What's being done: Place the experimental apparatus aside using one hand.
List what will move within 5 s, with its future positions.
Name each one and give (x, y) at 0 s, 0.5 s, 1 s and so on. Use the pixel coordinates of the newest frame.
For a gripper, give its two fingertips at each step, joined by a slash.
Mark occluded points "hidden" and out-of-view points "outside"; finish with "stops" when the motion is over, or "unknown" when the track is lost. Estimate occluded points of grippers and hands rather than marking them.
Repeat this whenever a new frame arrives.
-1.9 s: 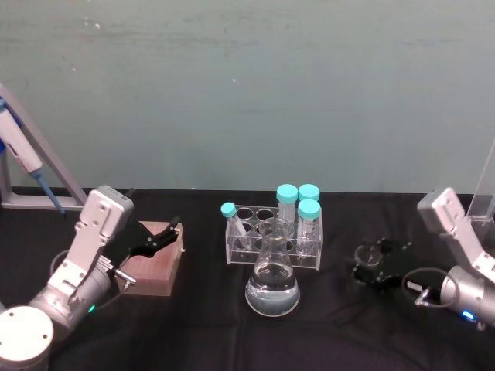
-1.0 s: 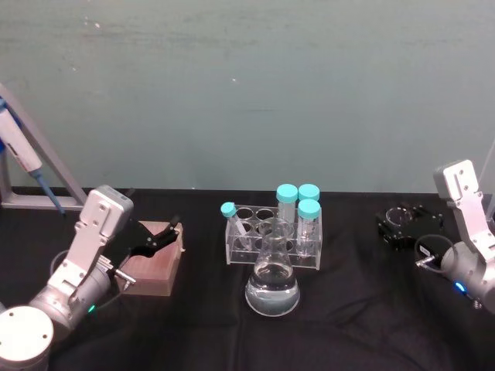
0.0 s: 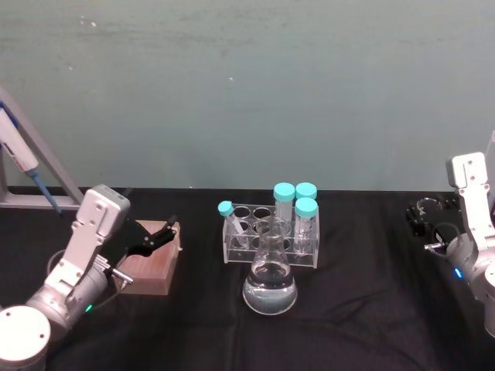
small glass beaker: (426, 216) (437, 215) (442, 216) (448, 218) (450, 220) (450, 223) (450, 226) (450, 226) (450, 226) stops
robot's right gripper: (417, 205)/(441, 200) (429, 206)/(453, 201) (438, 206)/(463, 201) (443, 209)/(467, 204) (443, 213)/(467, 208) (440, 214)/(464, 210) (439, 216)/(463, 212) (438, 216)/(462, 211) (439, 216)/(463, 211) (437, 217)/(464, 211) (429, 219)/(473, 210)

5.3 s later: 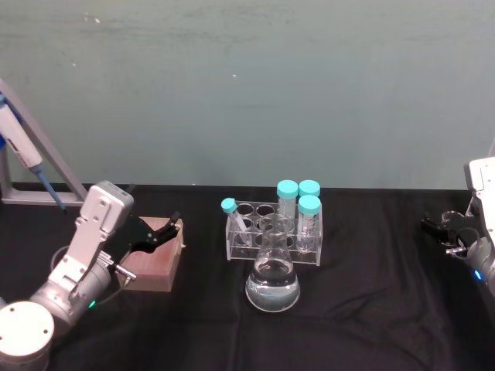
robot's right gripper: (429, 219)/(473, 210) (428, 204)/(473, 193) (408, 197)/(454, 181) (392, 216)/(436, 196) (368, 242)/(408, 216) (351, 251)/(386, 221) (334, 254)/(365, 222) (320, 253)/(348, 220) (303, 256)/(329, 221) (290, 260)/(313, 223) (282, 260)/(304, 224)

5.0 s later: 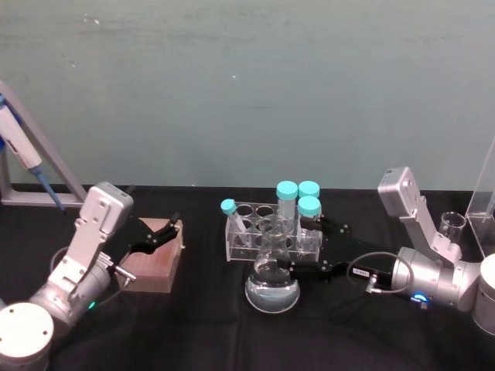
conical flask with clear liquid: (273, 269) (273, 269) (273, 269) (273, 269) (273, 269) (272, 269) (270, 269) (274, 267) (282, 264) (305, 263) (348, 252)
robot's right gripper: (282, 260)/(304, 224) (269, 257)/(291, 221) (258, 256)/(281, 220) (250, 254)/(273, 218) (251, 253)/(274, 218) (251, 253)/(274, 218) (255, 245)/(268, 225) (257, 243)/(267, 227) (266, 239)/(277, 223) (290, 238)/(302, 223) (336, 223)/(350, 210)

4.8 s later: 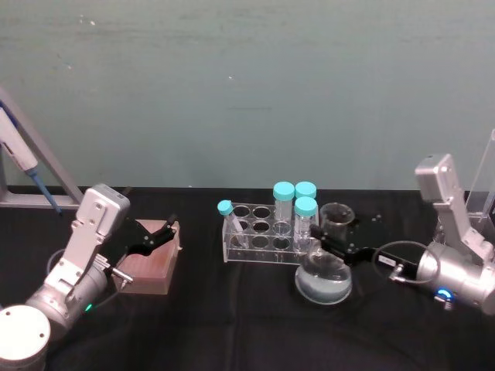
conical flask with clear liquid: (327, 258) (380, 243) (412, 241) (439, 243) (451, 248) (456, 248) (454, 246) stops
robot's right gripper: (317, 229)/(330, 216) (368, 210)/(383, 199) (401, 207)/(418, 197) (430, 207)/(448, 199) (442, 213)/(461, 205) (447, 213)/(466, 206) (446, 211)/(465, 205) (444, 212)/(462, 206) (444, 213)/(462, 206) (435, 217)/(470, 204) (434, 216)/(475, 201)

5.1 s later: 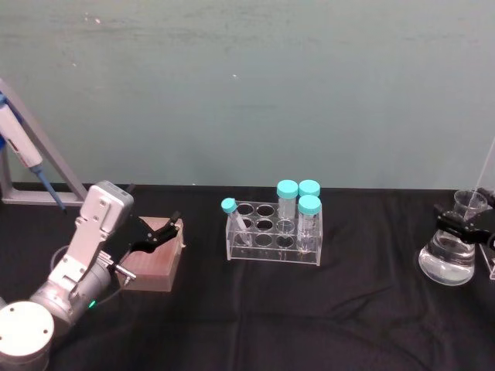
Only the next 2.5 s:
robot's right gripper: (437, 212)/(480, 197) (447, 202)/(492, 186) (442, 192)/(487, 174) (428, 202)/(472, 182) (431, 247)/(471, 228) (459, 273)/outside

